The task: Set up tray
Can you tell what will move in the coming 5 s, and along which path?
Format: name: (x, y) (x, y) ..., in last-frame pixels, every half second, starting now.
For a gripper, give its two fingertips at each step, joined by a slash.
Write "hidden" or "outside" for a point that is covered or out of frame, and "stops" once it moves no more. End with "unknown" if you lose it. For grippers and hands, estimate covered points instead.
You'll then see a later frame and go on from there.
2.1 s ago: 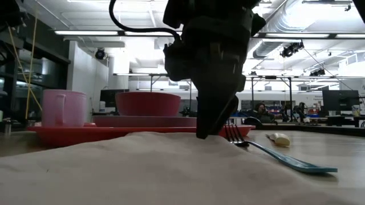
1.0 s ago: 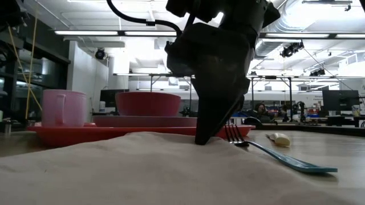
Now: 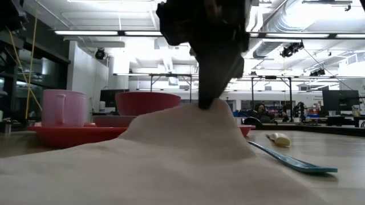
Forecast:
beige folded cloth napkin: (169, 162) (181, 154) (198, 143) (214, 139) (217, 138) stops
robot's right gripper: (205, 109)/(205, 109) (206, 88)/(206, 88) (209, 88)/(209, 88) (201, 70)/(201, 70) (205, 69)/(205, 69) (206, 70)/(206, 71) (203, 69)/(205, 71) (196, 66)/(200, 69) (213, 96)/(216, 93) (228, 111)/(225, 108) (207, 84)/(208, 87)

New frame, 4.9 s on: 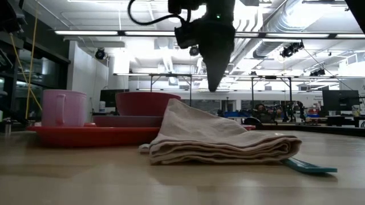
robot's right gripper: (212, 91)/(213, 91) (214, 83)/(214, 88) (226, 94)/(225, 100) (226, 98)/(224, 105) (223, 98)/(219, 104) (212, 92)/(209, 100) (214, 101)/(212, 109) (215, 104)/(212, 112) (210, 106)/(207, 113) (209, 110)/(206, 118) (214, 117)/(211, 125)

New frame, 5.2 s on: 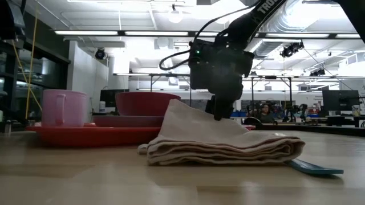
beige folded cloth napkin: (217, 139) (217, 139) (214, 137) (210, 124) (208, 106) (211, 86) (208, 60) (211, 35) (242, 49) (255, 69) (257, 71)
robot's right gripper: (216, 120)/(213, 128) (213, 126)/(212, 128) (208, 120)/(208, 120) (208, 94)/(208, 94) (210, 61)/(210, 61) (216, 28)/(216, 28) (222, 5)/(222, 5) outside (247, 2)/(247, 2) (260, 31)/(260, 31) (258, 30)/(258, 30)

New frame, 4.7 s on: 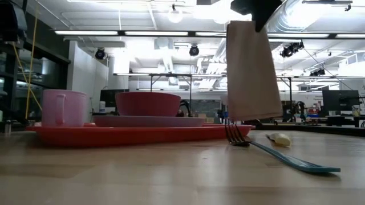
beige folded cloth napkin: (252, 73) (260, 69) (245, 70) (245, 73) (246, 85) (235, 95) (223, 101) (218, 107) (214, 112) (209, 115) (209, 117)
utensil with cream handle: (278, 139) (278, 139) (278, 139) (278, 139) (275, 139) (270, 139) stops
robot's right gripper: (257, 32)/(257, 32) (249, 28)/(249, 28) (242, 42)/(242, 42) (246, 26)/(246, 26) (238, 53)/(238, 53) (221, 64)/(221, 64) (209, 78)/(209, 78) (204, 91)/(204, 91) (199, 95)/(199, 95) (199, 107)/(199, 107) (197, 116)/(197, 116)

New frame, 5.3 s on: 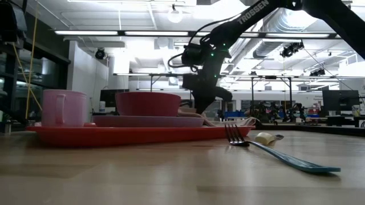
robot's right gripper: (195, 116)/(195, 116) (193, 117)/(193, 117) (197, 125)/(197, 125) (190, 122)/(190, 122) (190, 123)/(190, 123) (193, 123)/(193, 123) (190, 122)/(190, 122) (188, 122)/(188, 122) (187, 121)/(187, 121) (187, 121)/(186, 120) (185, 117)/(182, 113)

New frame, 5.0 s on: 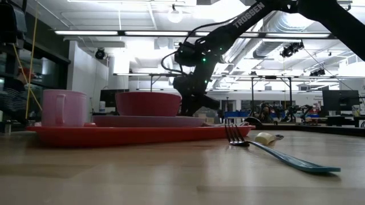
robot's right gripper: (185, 117)/(182, 114) (187, 119)/(183, 116) (189, 121)/(185, 119) (190, 132)/(185, 130) (190, 130)/(186, 127) (193, 119)/(188, 117) (204, 93)/(200, 92) (219, 72)/(215, 73) (222, 46)/(222, 54) (236, 49)/(242, 60) (220, 69)/(230, 76)

